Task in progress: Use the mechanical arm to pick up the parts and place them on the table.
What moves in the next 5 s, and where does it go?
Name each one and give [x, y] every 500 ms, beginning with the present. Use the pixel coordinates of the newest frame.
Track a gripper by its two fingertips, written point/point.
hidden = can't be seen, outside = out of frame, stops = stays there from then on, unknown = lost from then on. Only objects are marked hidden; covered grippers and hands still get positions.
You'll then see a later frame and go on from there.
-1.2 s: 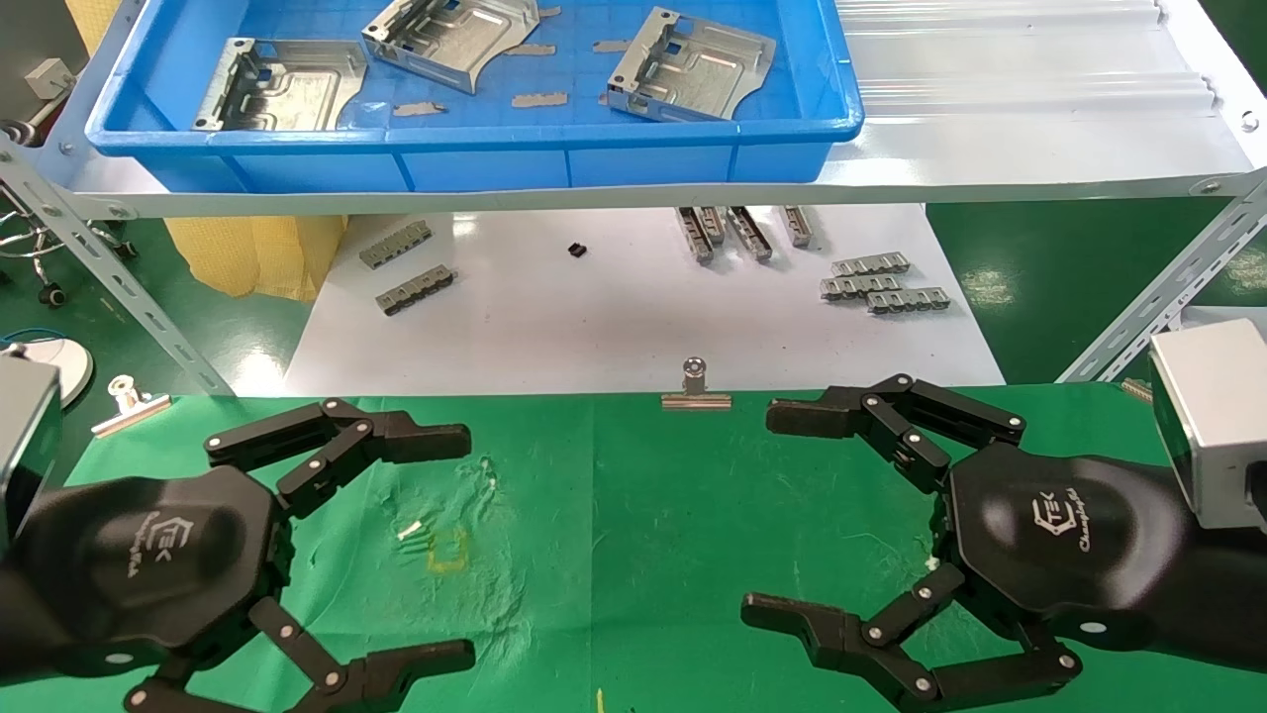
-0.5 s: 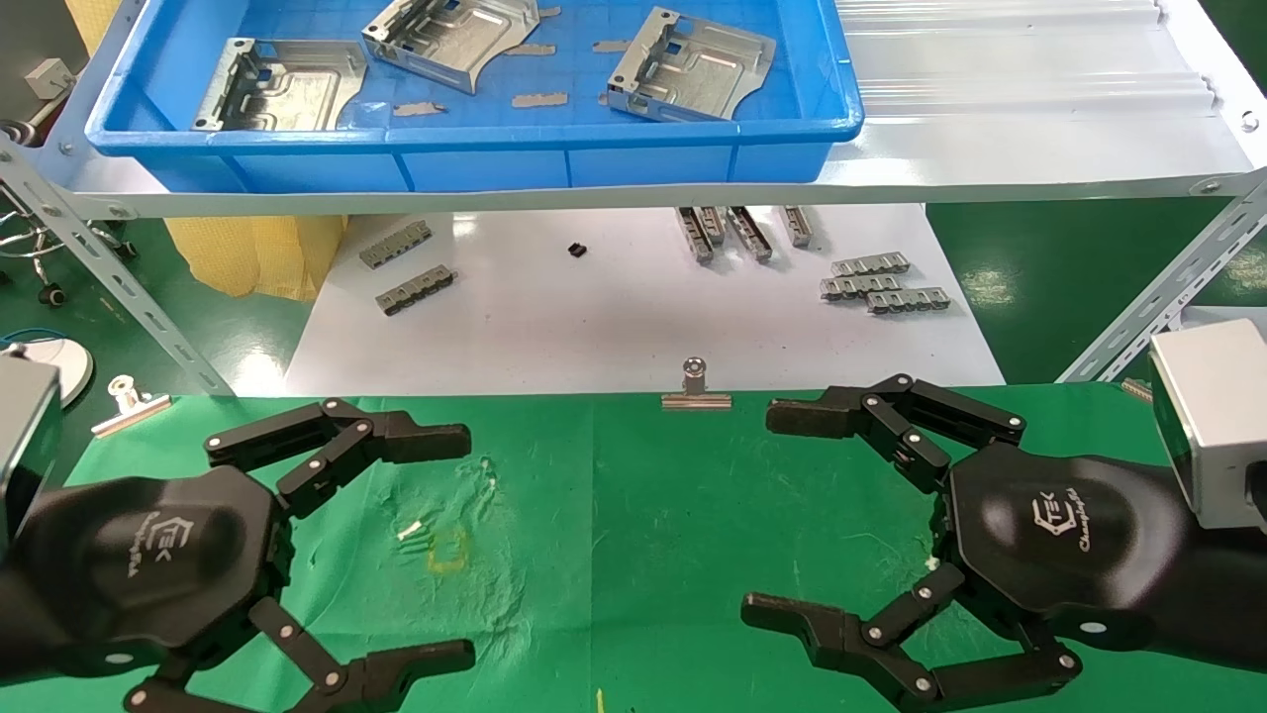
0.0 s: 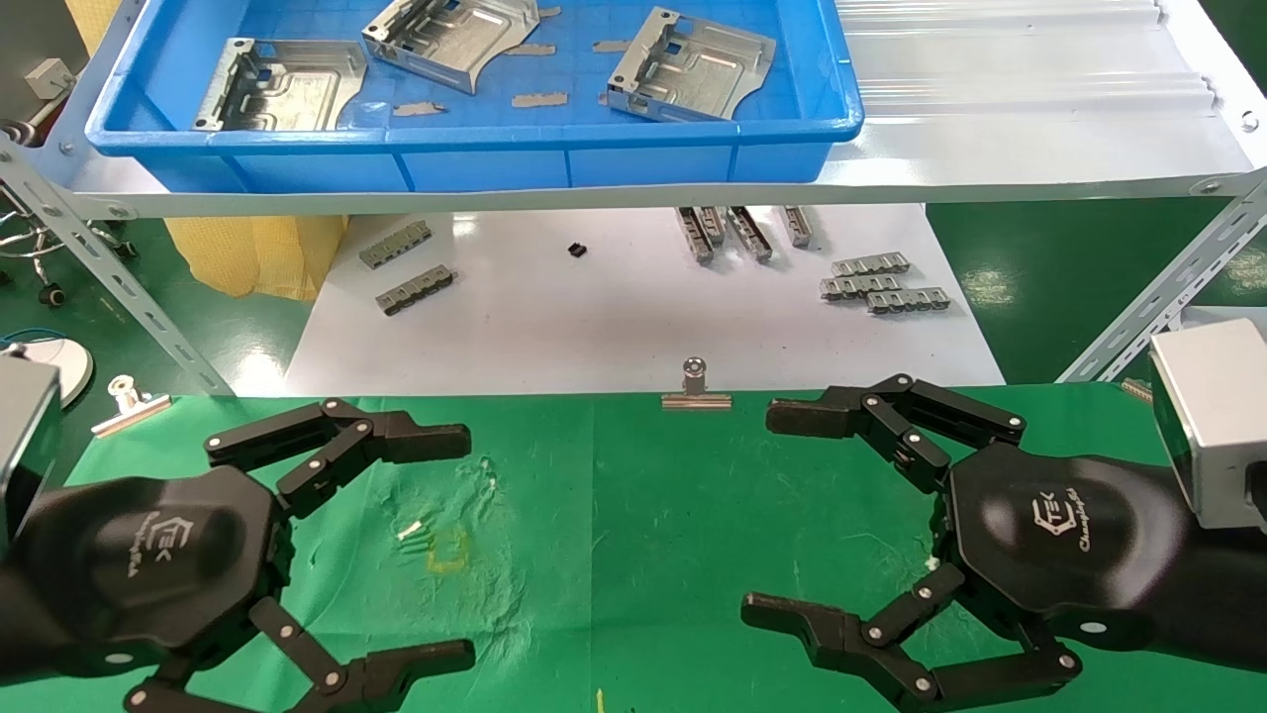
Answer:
silver stamped metal bracket: [451, 32] [451, 32] [451, 32] [451, 32] [451, 32] [451, 32] [451, 32] [451, 32] [457, 34] [492, 14] [509, 133]
robot's left gripper: [466, 632]/[464, 458] [466, 632]/[464, 458] [466, 632]/[464, 458] [468, 627]/[466, 453] [513, 253]/[471, 142] outside [455, 4]/outside [447, 13]/outside [440, 16]/outside outside [537, 6]/outside
robot's right gripper: [819, 584]/[824, 434] [818, 582]/[823, 435] [805, 564]/[811, 445] [792, 529]/[796, 469] [788, 505]/[789, 490] [788, 501]/[789, 494] [788, 501]/[789, 494] [789, 514]/[791, 482] [798, 548]/[803, 456] [813, 577]/[819, 438] [819, 584]/[824, 434]

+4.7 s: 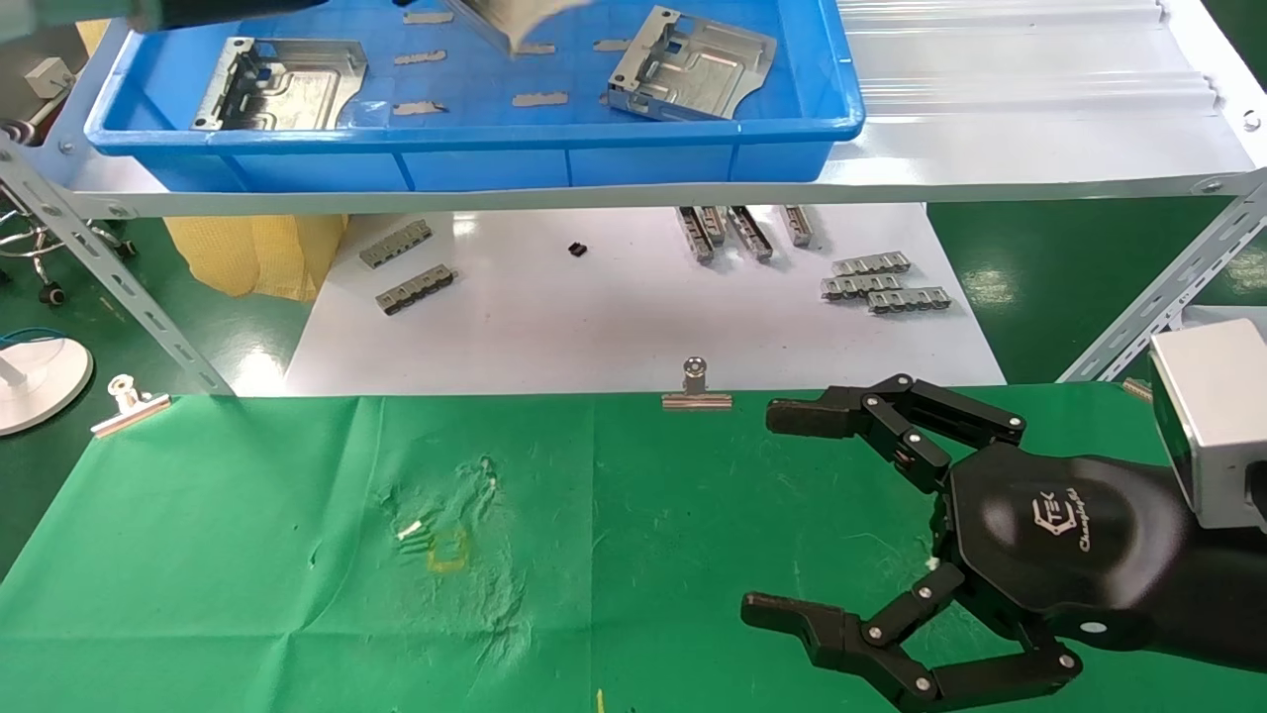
silver stamped metal bracket: [513, 0] [506, 222] [499, 444] [459, 533] [453, 543] stops
robot's left gripper: outside [538, 96]/[534, 78] [507, 383]/[506, 368] [469, 481]/[470, 468] [469, 490]/[470, 472] [475, 484]/[469, 438] [472, 495]/[461, 420] [481, 488]/[464, 399] [483, 485]/[463, 386] [476, 514]/[460, 395] [467, 612]/[463, 447]

